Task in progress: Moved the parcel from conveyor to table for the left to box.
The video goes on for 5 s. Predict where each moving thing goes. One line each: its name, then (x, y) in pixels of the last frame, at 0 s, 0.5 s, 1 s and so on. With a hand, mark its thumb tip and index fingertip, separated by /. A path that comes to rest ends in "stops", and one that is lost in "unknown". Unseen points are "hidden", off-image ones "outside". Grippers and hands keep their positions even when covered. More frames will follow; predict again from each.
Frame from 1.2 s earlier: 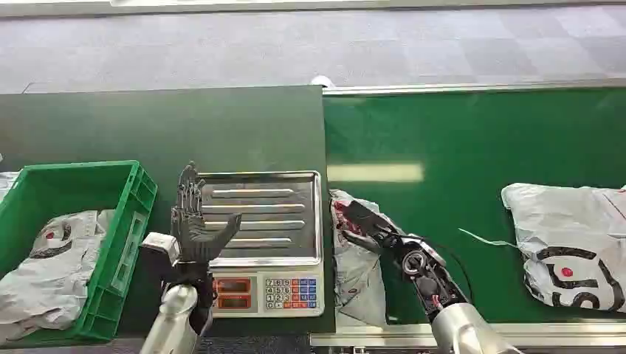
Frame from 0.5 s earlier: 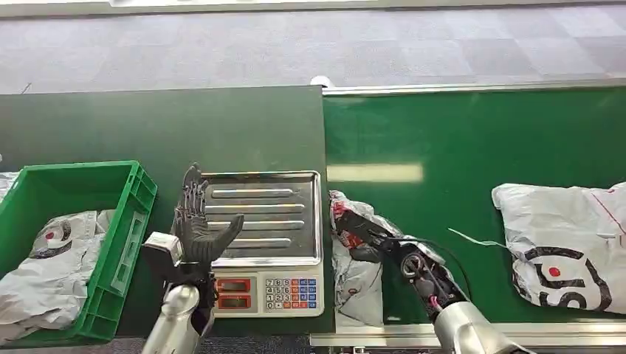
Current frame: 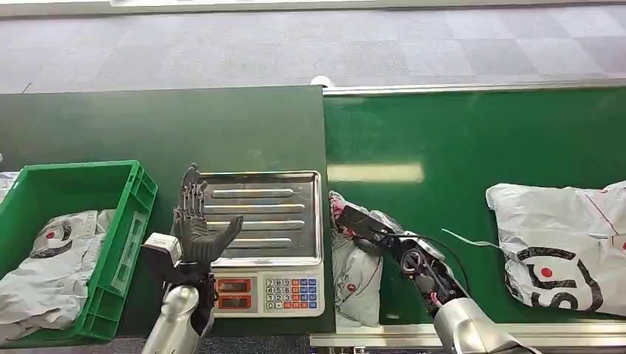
crumpled grey parcel with red print: (357, 257) (364, 238) (378, 216) (415, 182) (419, 161) (386, 153) (313, 157) (293, 179) (276, 210) (277, 230) (276, 230)
flat white parcel with SF logo: (568, 249) (561, 249) (554, 249) (546, 249) (540, 249) (535, 249) (532, 249) (526, 249) (519, 250) (512, 250) (506, 250)
left robot hand: (240, 218)/(194, 165) (237, 219)/(190, 168) (232, 219)/(184, 169) (216, 210)/(160, 164) (187, 198)/(115, 156) (184, 196)/(109, 154) (185, 200)/(116, 157) (182, 204)/(113, 160) (184, 205)/(116, 162) (195, 206)/(133, 160) (196, 207)/(135, 163)
right robot hand: (352, 240)/(339, 215) (368, 214)/(364, 194) (393, 188)/(398, 173) (445, 166)/(458, 145) (447, 150)/(463, 118) (405, 144)/(415, 106) (304, 142)/(298, 102) (280, 161)/(270, 125) (266, 181)/(253, 155) (281, 194)/(277, 164) (278, 190)/(291, 137)

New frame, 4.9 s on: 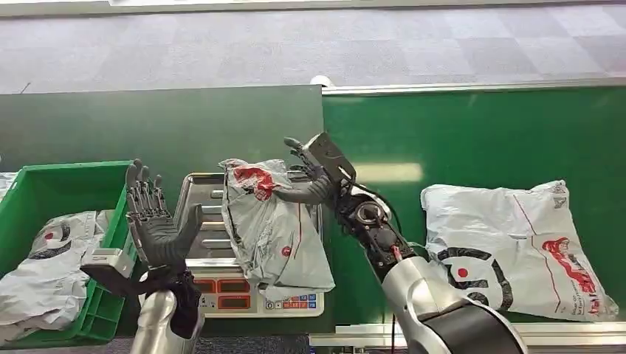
crumpled grey parcel with red print: (276, 230) (276, 230) (276, 230) (277, 229) (280, 226) (280, 223) (261, 216) (196, 189) (113, 162) (81, 197) (48, 233)
flat white parcel with SF logo: (508, 250) (501, 250) (494, 251) (487, 251) (479, 252) (472, 252) (465, 252) (458, 252) (450, 252) (442, 252) (435, 252)
left robot hand: (198, 206)/(137, 161) (191, 210)/(127, 168) (246, 234)/(203, 176) (292, 252)/(268, 184) (307, 247)/(293, 190) (301, 229)/(293, 207) (277, 215)/(268, 203) (214, 191)/(199, 183) (163, 182)/(145, 174) (110, 193)/(94, 183) (58, 204)/(43, 193)
right robot hand: (276, 192)/(287, 141) (289, 181)/(308, 120) (321, 168)/(348, 117) (347, 158)/(380, 115) (343, 162)/(375, 119) (338, 165)/(370, 121) (334, 174)/(359, 135) (331, 183)/(356, 145) (339, 187)/(364, 151) (344, 194)/(368, 158) (348, 202)/(372, 166)

